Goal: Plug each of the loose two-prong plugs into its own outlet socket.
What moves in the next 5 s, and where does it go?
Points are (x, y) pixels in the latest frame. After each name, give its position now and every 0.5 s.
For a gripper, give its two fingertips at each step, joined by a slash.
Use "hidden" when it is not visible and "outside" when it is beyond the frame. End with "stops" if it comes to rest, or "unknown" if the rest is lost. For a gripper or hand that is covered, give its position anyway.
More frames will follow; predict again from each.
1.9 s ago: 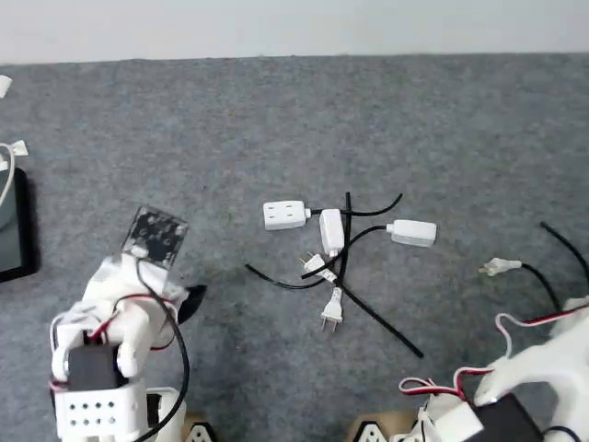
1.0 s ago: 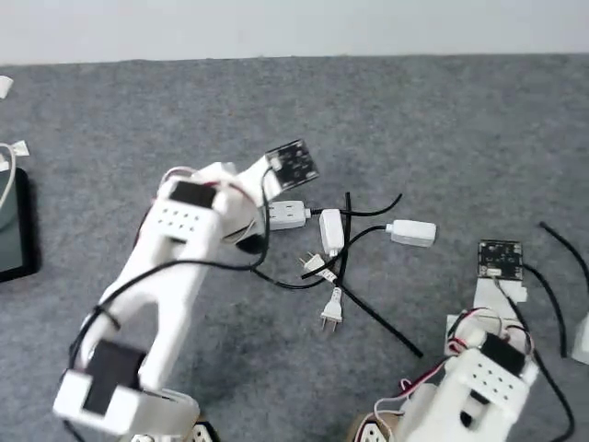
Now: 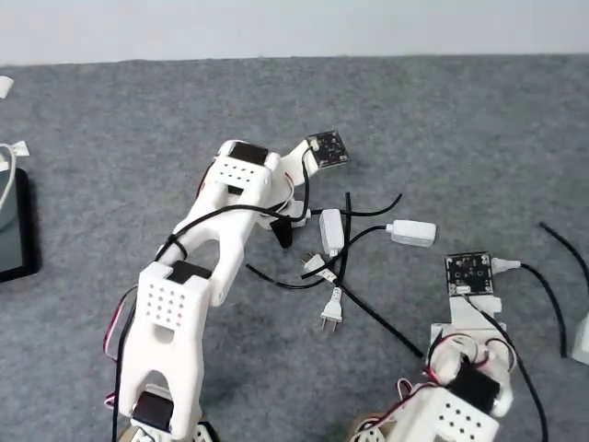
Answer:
white outlet socket with black cord: (286, 215) (277, 213) (268, 201) (253, 220) (230, 277) (221, 298) (217, 304) stops
white two-prong plug with black cord: (501, 267) (501, 267) (501, 267) (501, 267) (501, 267) (501, 267) (501, 267) (501, 267) (501, 267) (501, 264) (503, 250)
left gripper: (278, 202)/(286, 247) (271, 202)/(281, 243) (264, 192)/(290, 230) (246, 211)/(280, 238) (218, 275)/(248, 288) (208, 300)/(255, 312) (202, 307)/(262, 321) (193, 307)/(247, 316) (191, 307)/(245, 316) (192, 307)/(245, 317) (194, 307)/(244, 322)
right gripper: (457, 318)/(476, 318) (453, 316)/(472, 316) (452, 316)/(470, 316) (452, 316)/(470, 316) (452, 316)/(470, 316) (452, 316)/(470, 316) (458, 314)/(476, 315) (488, 305)/(506, 312) (517, 285)/(535, 294) (533, 266)/(551, 277) (530, 251)/(546, 264)

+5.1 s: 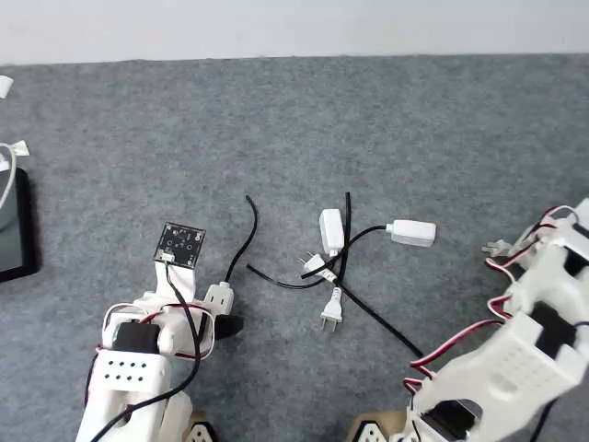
white two-prong plug with black cord: (503, 249) (504, 239) (504, 221) (494, 213) (486, 206) (488, 258) (490, 310) (491, 324) (491, 323) (487, 322) (475, 325)
right gripper: (529, 249)/(545, 262) (524, 237)/(535, 248) (515, 218)/(526, 227) (503, 211)/(515, 219) (492, 207)/(506, 213) (492, 257)/(510, 259) (492, 307)/(513, 305) (506, 319)/(526, 317) (506, 318)/(528, 320) (483, 318)/(505, 322) (474, 320)/(495, 324)

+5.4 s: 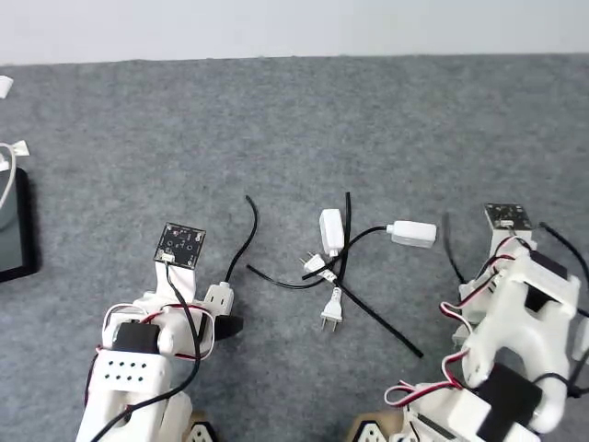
white two-prong plug with black cord: (466, 328) (466, 328) (465, 328) (470, 332) (470, 332) (464, 331) (466, 329) (468, 328) (470, 328) (474, 333) (475, 335)

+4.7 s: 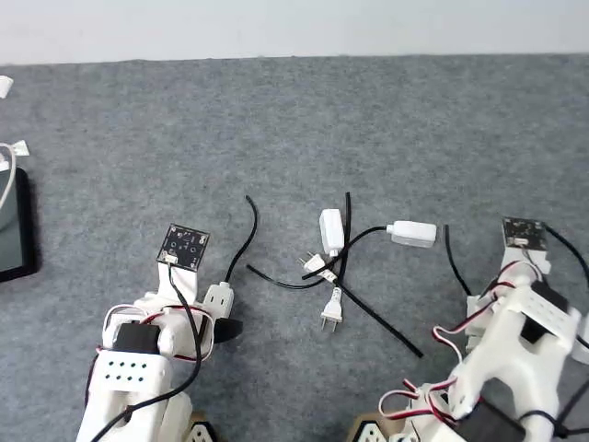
white two-prong plug with black cord: (475, 335) (475, 335) (477, 334) (477, 334) (481, 334) (489, 334) stops
right gripper: (469, 328)/(489, 333) (470, 329)/(489, 334) (470, 330)/(490, 333) (471, 329)/(490, 333) (475, 329)/(494, 333) (485, 329)/(503, 335) (485, 329)/(504, 335) (486, 329)/(504, 335) (485, 329)/(503, 335) stops

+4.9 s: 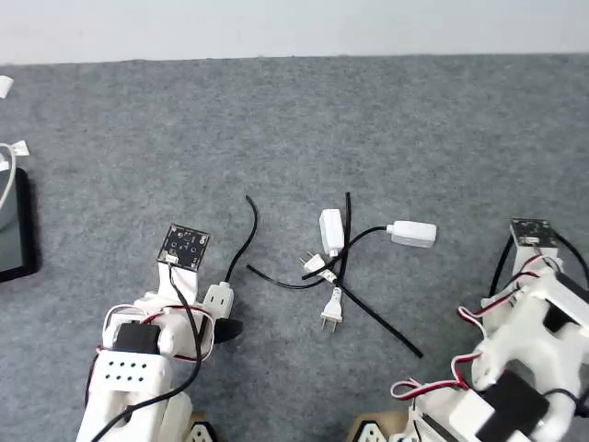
white two-prong plug with black cord: (487, 333) (487, 333) (488, 333) (489, 333) (486, 332) (482, 332) (483, 320) (474, 303) (449, 278) (398, 281) (363, 287)
left gripper: (194, 308)/(243, 326) (194, 308)/(243, 326) (194, 308)/(243, 326) (194, 308)/(243, 326) (194, 308)/(243, 326) (194, 308)/(243, 326) (194, 308)/(243, 326) (194, 308)/(243, 326) (195, 308)/(242, 327) (200, 304)/(232, 333) (202, 294)/(222, 325)
right gripper: (480, 329)/(499, 333) (481, 329)/(499, 334) (482, 329)/(500, 334) (483, 330)/(501, 334) (479, 330)/(496, 332) (475, 330)/(491, 332) (475, 317)/(491, 321) (467, 301)/(483, 304) (442, 277)/(458, 279) (391, 272)/(406, 276) (355, 277)/(371, 280)

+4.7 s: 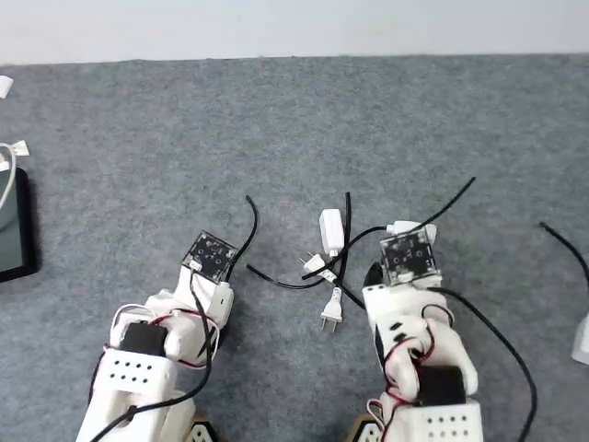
white outlet socket with black cord: (217, 304) (213, 298) (208, 293) stops
white two-prong plug with black cord: (375, 288) (355, 287) (353, 286) (358, 287) (387, 296) (423, 308) (423, 308) (423, 308) (422, 306) (420, 302) (419, 299)
left gripper: (202, 301)/(226, 335) (202, 289)/(220, 317) (202, 282)/(214, 307) (202, 281)/(223, 295) (194, 287)/(220, 293) (184, 295)/(206, 300) stops
right gripper: (367, 278)/(383, 282) (347, 276)/(363, 278) (346, 275)/(361, 278) (351, 276)/(366, 279) (382, 286)/(399, 288) (433, 299)/(451, 302) (439, 299)/(457, 301) (429, 300)/(448, 303) (422, 300)/(441, 302) (416, 300)/(434, 300) (410, 299)/(428, 299)

